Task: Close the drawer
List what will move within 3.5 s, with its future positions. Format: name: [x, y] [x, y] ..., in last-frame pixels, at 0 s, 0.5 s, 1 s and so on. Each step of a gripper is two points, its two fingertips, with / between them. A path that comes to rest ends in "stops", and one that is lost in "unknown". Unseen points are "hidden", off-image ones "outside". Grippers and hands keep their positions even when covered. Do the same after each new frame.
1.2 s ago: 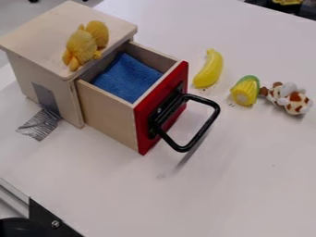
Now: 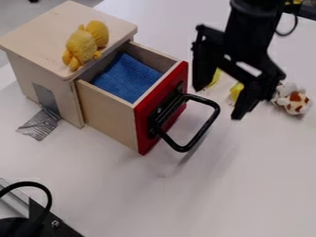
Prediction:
red-fronted wooden drawer: [137, 97] [137, 97] [137, 97] [135, 96] [130, 93] [122, 89] [104, 81] [91, 75]
yellow plush duck: [85, 45] [85, 45] [85, 45] [85, 45] [85, 45] [85, 45] [84, 45] [79, 45]
black robot gripper: [198, 89]/[236, 117] [191, 114]/[223, 143] [189, 115]/[216, 142] [191, 113]/[209, 129] [182, 111]/[190, 116] [148, 103]/[155, 106] [142, 91]/[149, 94] [158, 76]/[165, 79]

